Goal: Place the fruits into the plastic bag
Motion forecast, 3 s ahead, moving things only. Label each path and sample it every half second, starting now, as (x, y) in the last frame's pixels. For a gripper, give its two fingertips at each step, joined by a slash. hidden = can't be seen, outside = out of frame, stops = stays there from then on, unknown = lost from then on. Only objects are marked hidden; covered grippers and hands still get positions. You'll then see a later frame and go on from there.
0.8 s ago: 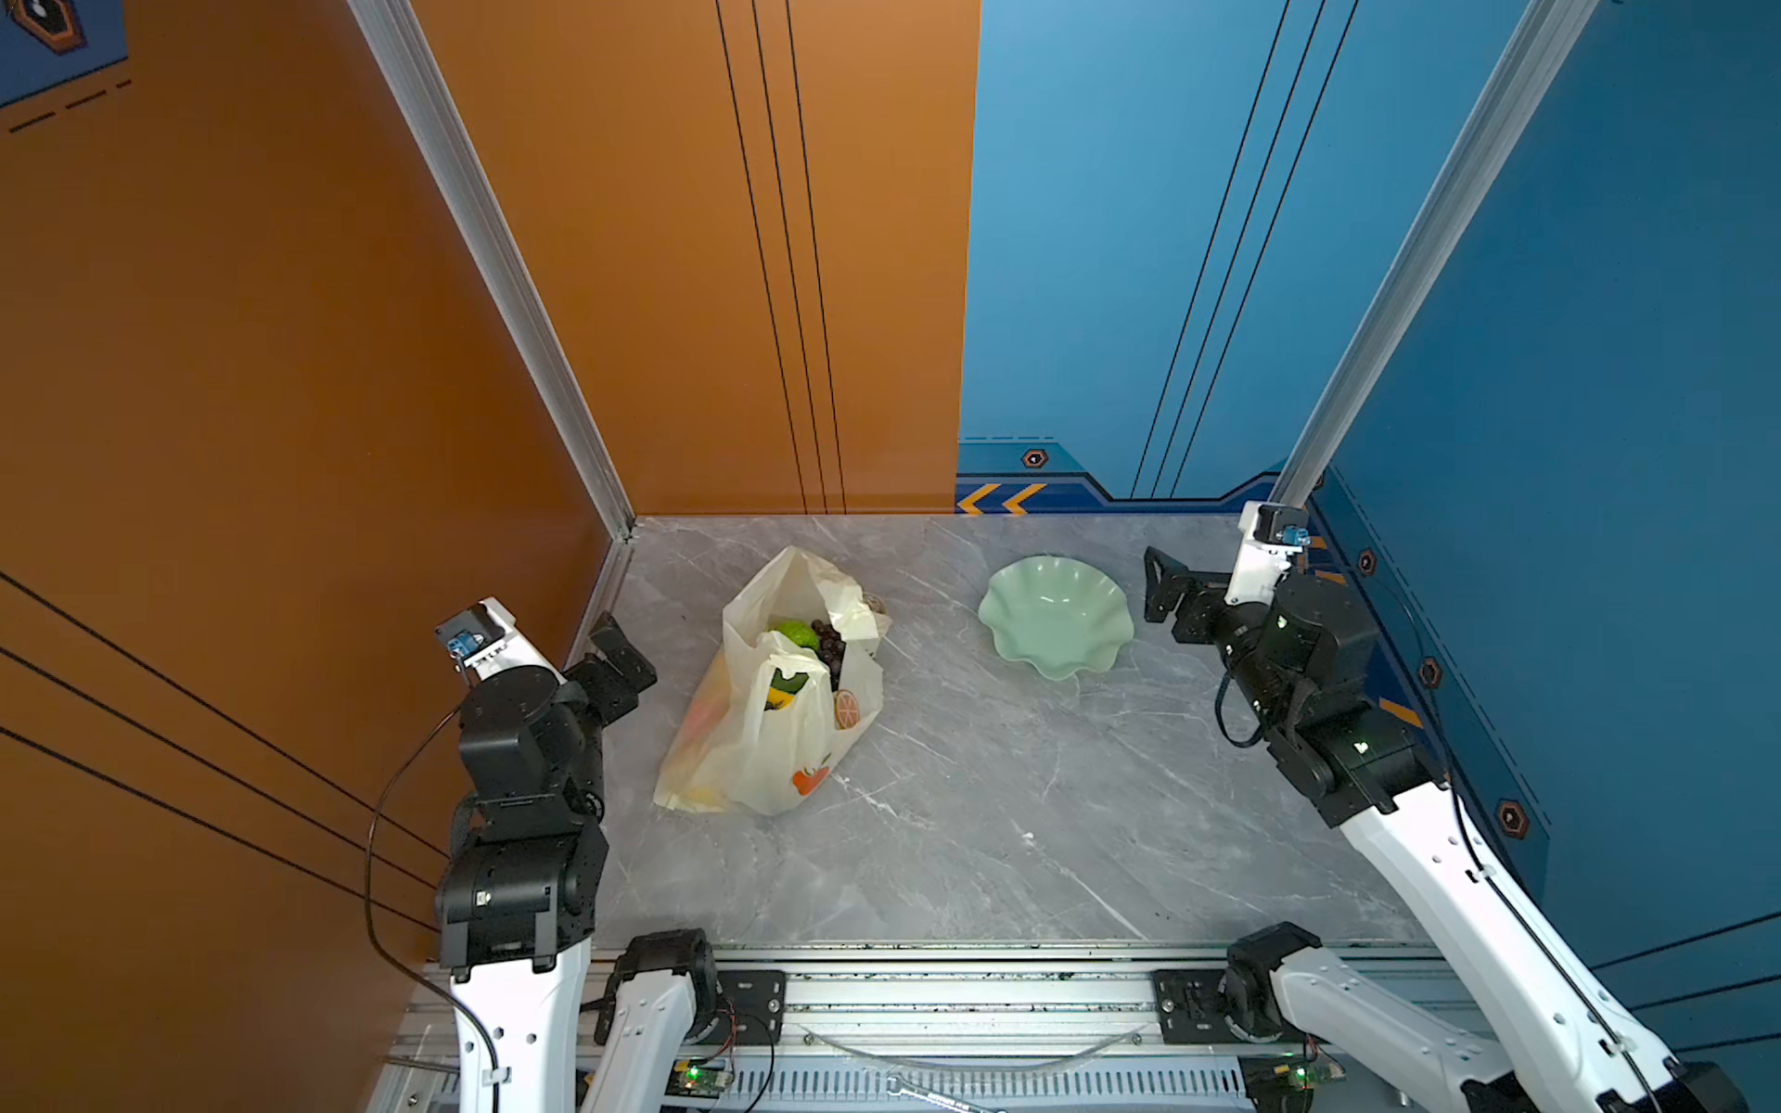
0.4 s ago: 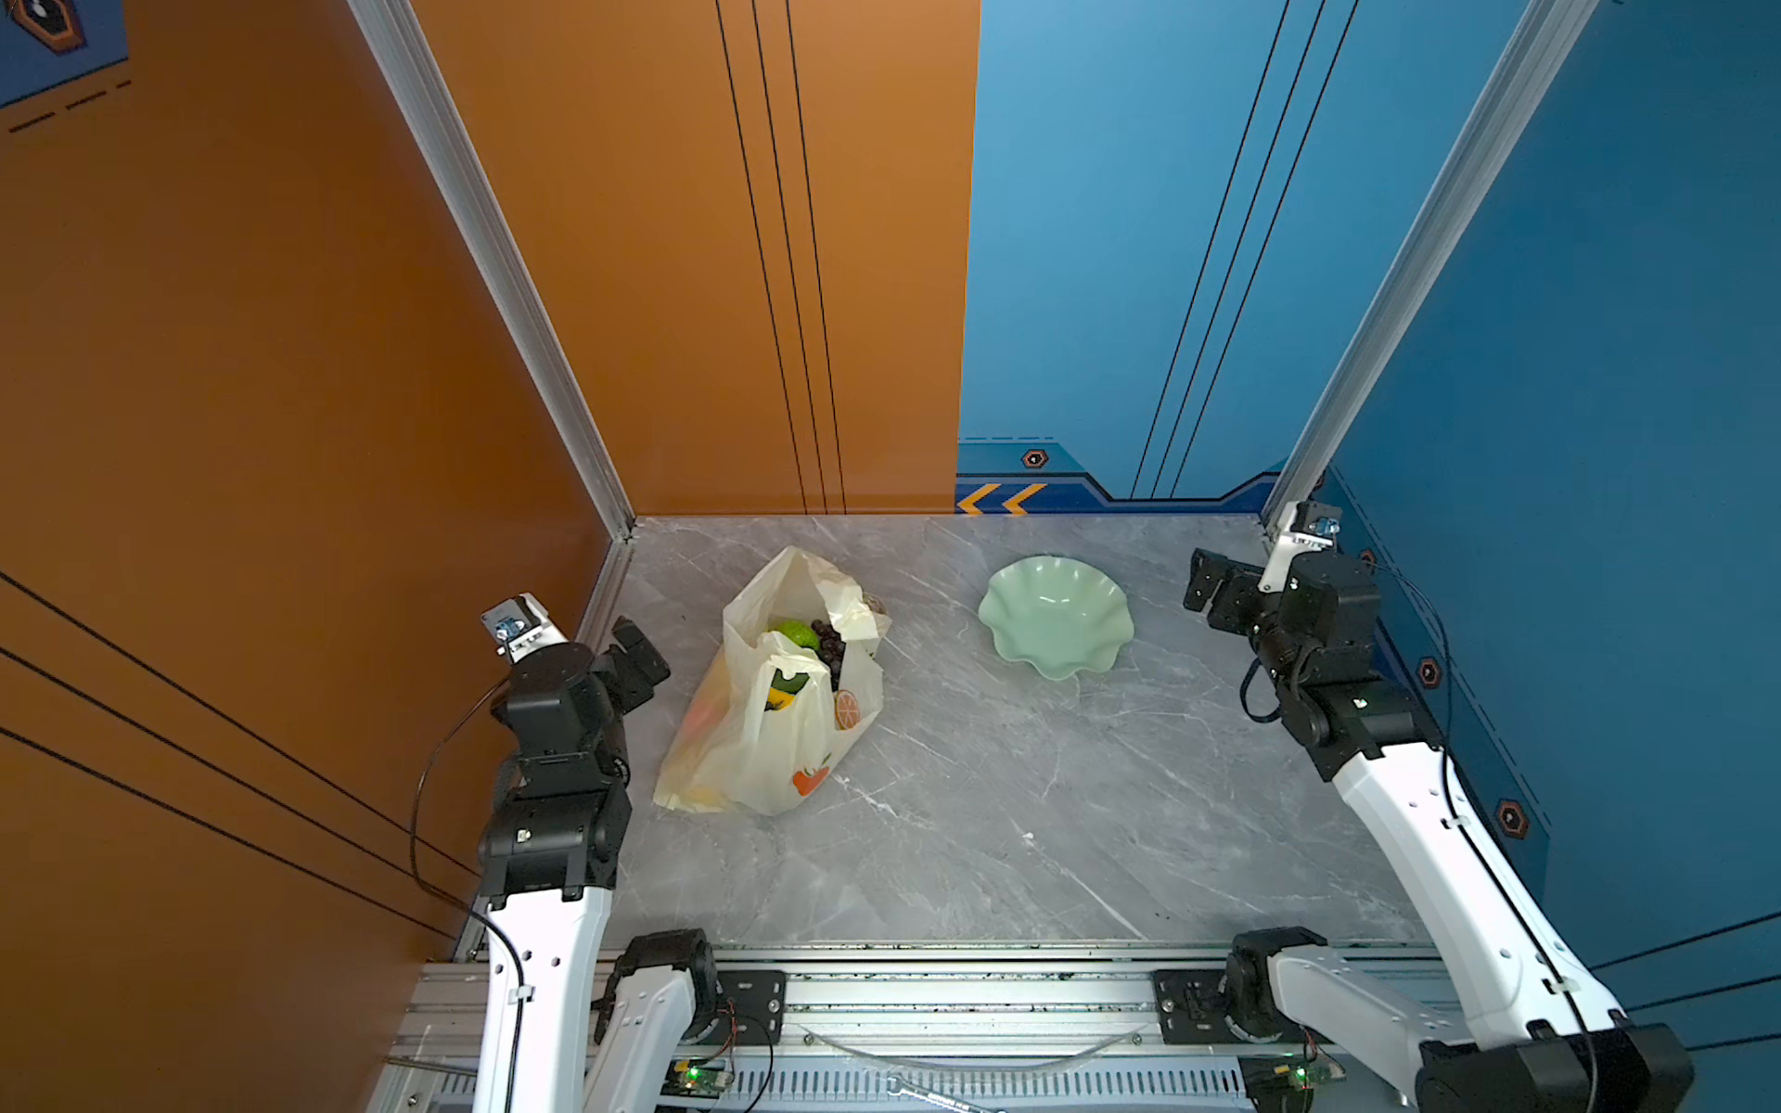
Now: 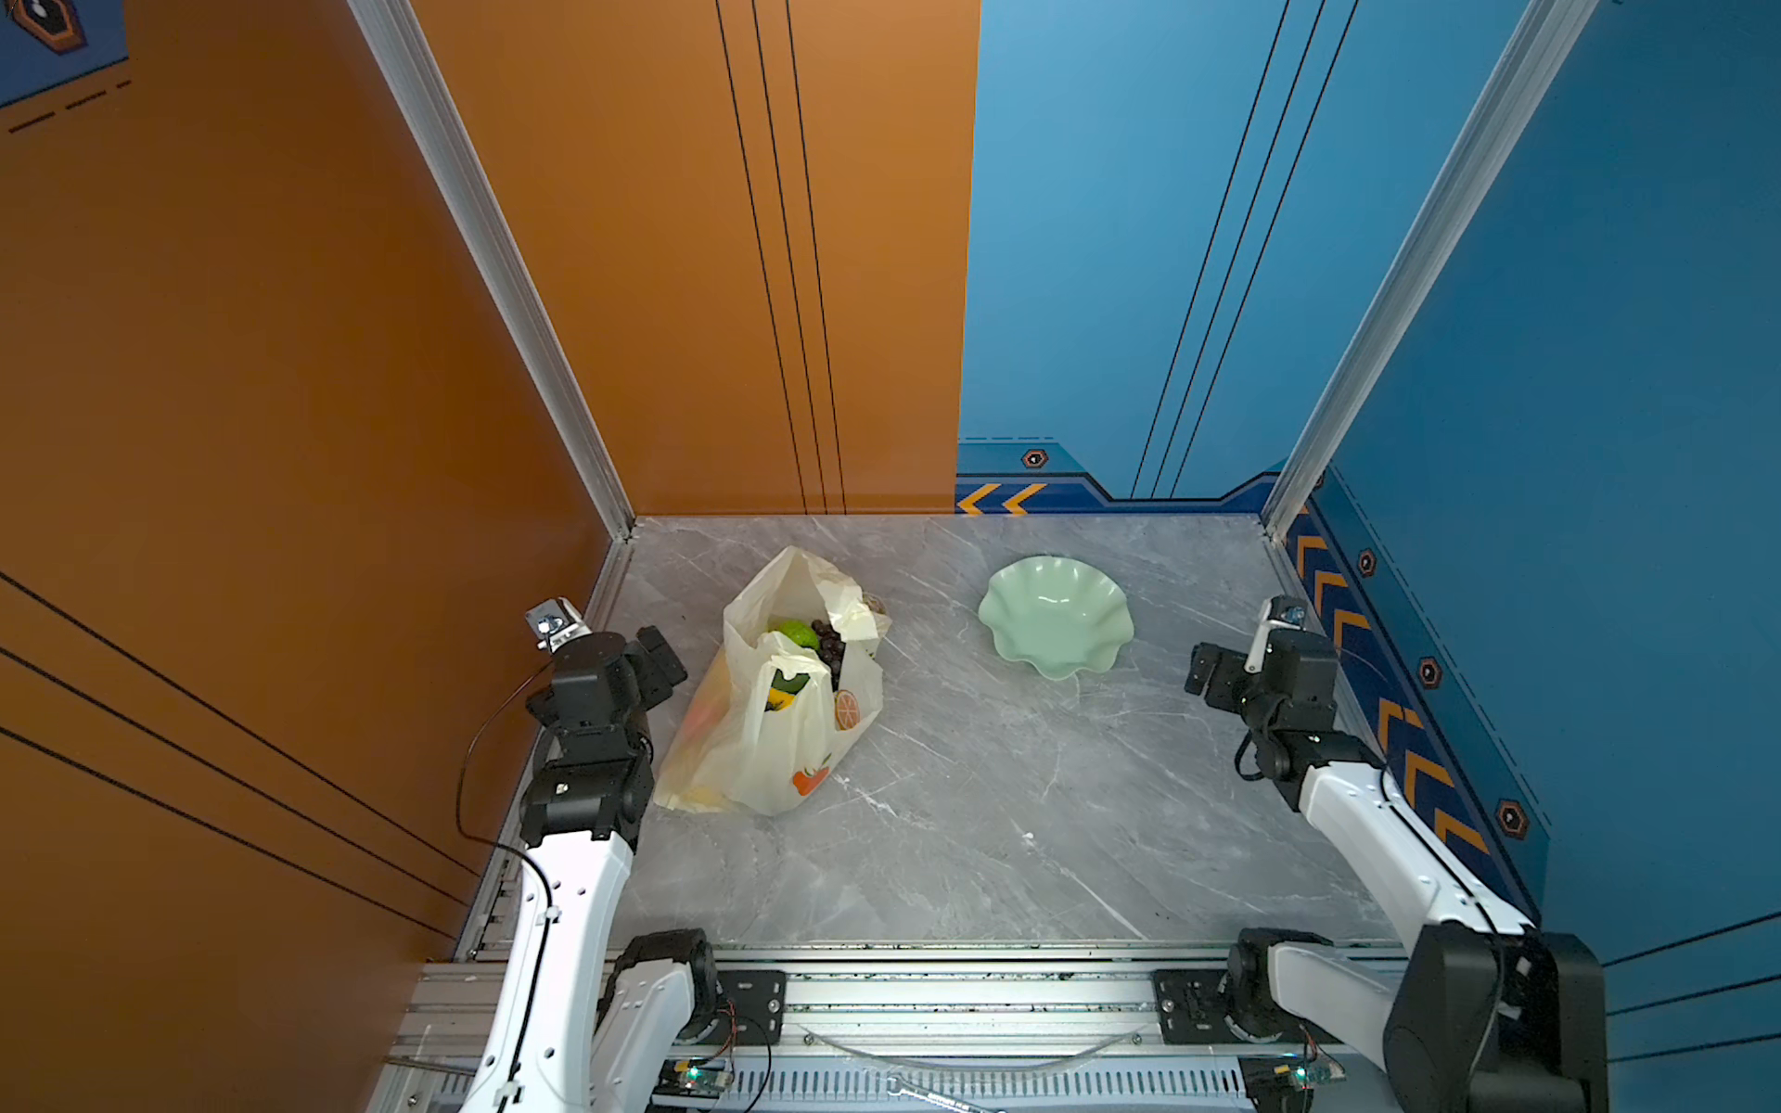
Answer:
robot's left gripper: (568, 676)/(644, 633) (579, 681)/(654, 645) (598, 693)/(667, 659) (641, 695)/(707, 668) (675, 681)/(743, 668) stops
robot's right gripper: (1199, 651)/(1272, 671) (1168, 652)/(1237, 664) (1160, 647)/(1229, 656) (1155, 652)/(1223, 659) (1156, 659)/(1223, 667) stops

